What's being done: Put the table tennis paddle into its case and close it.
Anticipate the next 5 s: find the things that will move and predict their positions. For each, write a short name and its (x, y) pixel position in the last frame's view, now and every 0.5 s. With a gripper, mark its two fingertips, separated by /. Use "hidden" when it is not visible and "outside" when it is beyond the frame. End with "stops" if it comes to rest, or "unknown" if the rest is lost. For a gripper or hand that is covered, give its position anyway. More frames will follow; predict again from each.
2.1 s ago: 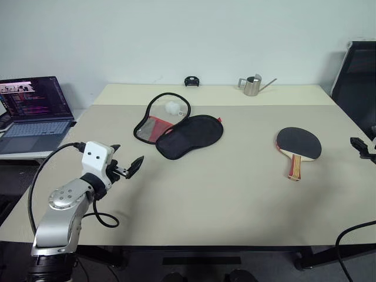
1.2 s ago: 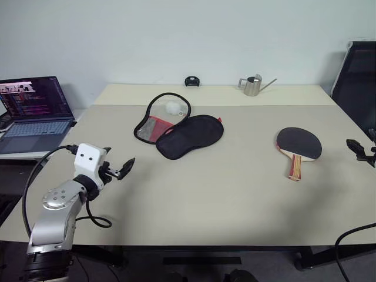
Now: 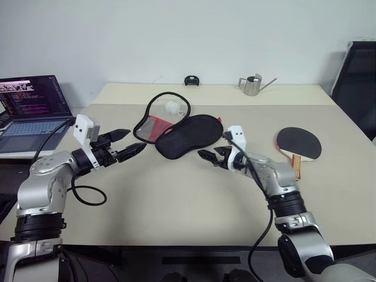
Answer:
red and black paddle case: (177, 127) (176, 126) (174, 126) (172, 126) (172, 126) (172, 126) (172, 126) (173, 126) (176, 126) (181, 125) (186, 124)
left gripper: (130, 130)/(147, 143) (129, 132)/(145, 145) (127, 133)/(143, 145) (126, 135)/(142, 147) (126, 137)/(142, 149) (127, 137)/(143, 150) (129, 138)/(145, 150) (141, 139)/(155, 148) (164, 146)/(170, 147) (172, 142)/(176, 140) (179, 142)/(182, 140)
right gripper: (197, 152)/(214, 148) (188, 154)/(200, 142) (183, 157)/(196, 143) (178, 161)/(193, 144) (183, 163)/(197, 146) (191, 165)/(205, 147) (197, 163)/(212, 148) (200, 152)/(211, 144) (212, 143)/(220, 135) (217, 143)/(225, 134) (224, 152)/(230, 139)

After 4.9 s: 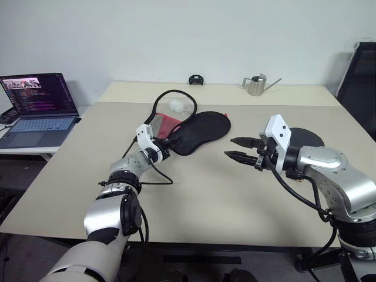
red and black paddle case: (184, 124) (192, 122) (200, 125) (198, 133) (197, 137) (196, 138) (192, 138) (190, 139) (196, 142) (203, 145) (209, 148)
white plush keychain: (177, 106) (177, 106) (176, 106) (175, 112) (175, 113) (173, 113) (170, 114) (167, 115) (172, 116) (177, 118) (182, 120)
left gripper: (177, 140)/(179, 138) (189, 146)/(192, 146) (209, 146)/(211, 147) (212, 156)/(214, 157) (211, 158)/(217, 162) (178, 120)/(187, 127) (158, 120)/(167, 132) (157, 128)/(164, 142) (160, 131)/(166, 145) (164, 134)/(170, 149) (170, 135)/(175, 150)
right gripper: (224, 152)/(230, 140) (226, 150)/(231, 138) (231, 150)/(237, 139) (233, 149)/(239, 138) (231, 148)/(239, 138) (229, 143)/(240, 135) (223, 155)/(230, 143) (217, 155)/(222, 153) (228, 156)/(231, 154) (241, 156)/(243, 153) (249, 157)/(250, 155)

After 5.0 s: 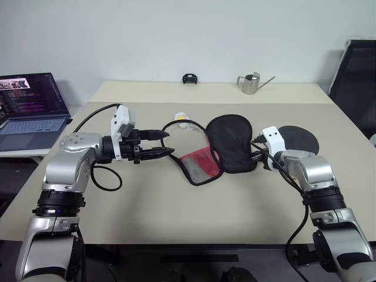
table tennis paddle: (297, 147) (297, 147) (297, 147) (297, 147) (297, 147) (297, 147) (287, 137) (269, 125) (239, 128) (230, 138) (229, 139)
left gripper: (170, 135)/(175, 150) (170, 134)/(175, 149) (173, 133)/(178, 148) (177, 131)/(183, 146) (180, 130)/(184, 146) (180, 130)/(184, 145) (171, 127)/(177, 142) (162, 126)/(169, 140) stops
right gripper: (249, 157)/(250, 155) (244, 159)/(249, 147) (261, 157)/(268, 144) (280, 153)/(290, 141) (279, 161)/(284, 147) (281, 163)/(291, 156) (277, 154)/(286, 147) (264, 144)/(273, 136) (239, 146)/(247, 140) (227, 158)/(236, 152) (223, 158)/(237, 149)

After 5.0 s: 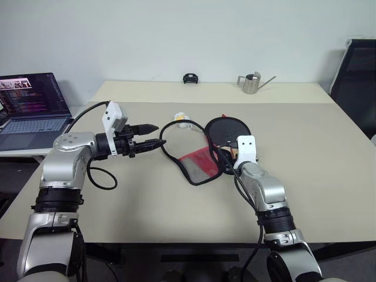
red and black paddle case: (207, 149) (207, 149) (207, 149) (207, 149) (210, 147) (217, 142) (226, 143) stops
left gripper: (159, 127)/(167, 141) (149, 125)/(159, 135) (136, 127)/(150, 134) (139, 143)/(151, 145) (167, 143)/(177, 143) (182, 125)/(193, 130) (209, 124)/(221, 130) (218, 120)/(229, 128) (205, 120)/(215, 129) (193, 119)/(202, 130) (183, 121)/(191, 133)
right gripper: (223, 158)/(237, 149) (229, 133)/(244, 126) (233, 140)/(248, 126) (230, 135)/(245, 120) (230, 136)/(246, 120) (243, 145)/(256, 124) (248, 143)/(261, 123) (249, 142)/(264, 123) (245, 144)/(257, 128) (241, 147)/(250, 133) (237, 149)/(245, 137)

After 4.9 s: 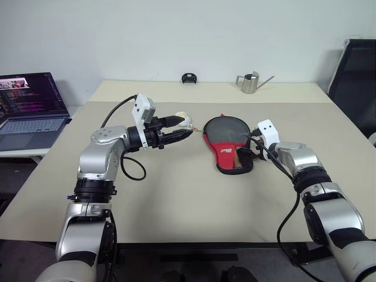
table tennis paddle: (229, 139) (228, 139) (227, 139) (227, 139) (227, 139) (227, 139) (226, 140) (224, 140) (223, 142) (227, 153) (230, 168)
red and black paddle case: (229, 143) (228, 143) (227, 143) (227, 143) (227, 143) (227, 143) (226, 143) (225, 144) (224, 146) (227, 160) (230, 175)
white plush keychain: (183, 119) (182, 120) (182, 120) (182, 120) (181, 120) (181, 121) (181, 122) (180, 121) (180, 119) (188, 124) (194, 132)
left gripper: (185, 119)/(193, 131) (177, 130)/(184, 142) (169, 139)/(175, 152) (169, 139)/(175, 151) (169, 138)/(176, 151) (169, 138)/(176, 151) (169, 138)/(176, 151) (167, 141)/(173, 155) (167, 145)/(173, 159) (171, 165)/(173, 182) (176, 174)/(176, 193)
right gripper: (237, 149)/(246, 136) (236, 150)/(242, 142) (236, 155)/(239, 148) (236, 151)/(241, 143) (236, 149)/(242, 140) (236, 150)/(240, 144) (235, 152)/(239, 147) (233, 152)/(236, 150) (234, 155)/(236, 153) (239, 169)/(241, 166) (242, 186)/(244, 183)

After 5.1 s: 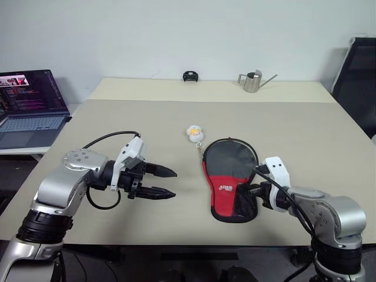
table tennis paddle: (231, 171) (234, 179) (234, 182) stops
red and black paddle case: (231, 178) (234, 186) (234, 190) stops
white plush keychain: (195, 133) (197, 139) stops
left gripper: (177, 175)/(176, 195) (180, 177)/(178, 197) (180, 179)/(179, 198) (181, 179)/(179, 198) (182, 180)/(180, 199) (177, 156)/(184, 170) (160, 159)/(170, 169) (164, 143)/(175, 151) (177, 129)/(190, 135) (184, 134)/(199, 140) (191, 142)/(206, 146)
right gripper: (243, 190)/(244, 187) (247, 199)/(249, 196) (247, 202)/(249, 199) (245, 202)/(252, 197) (241, 199)/(261, 193) (239, 167)/(257, 157) (217, 164)/(234, 153) (218, 175)/(233, 164) (219, 176)/(234, 164) (217, 175)/(233, 164) (215, 174)/(231, 164)

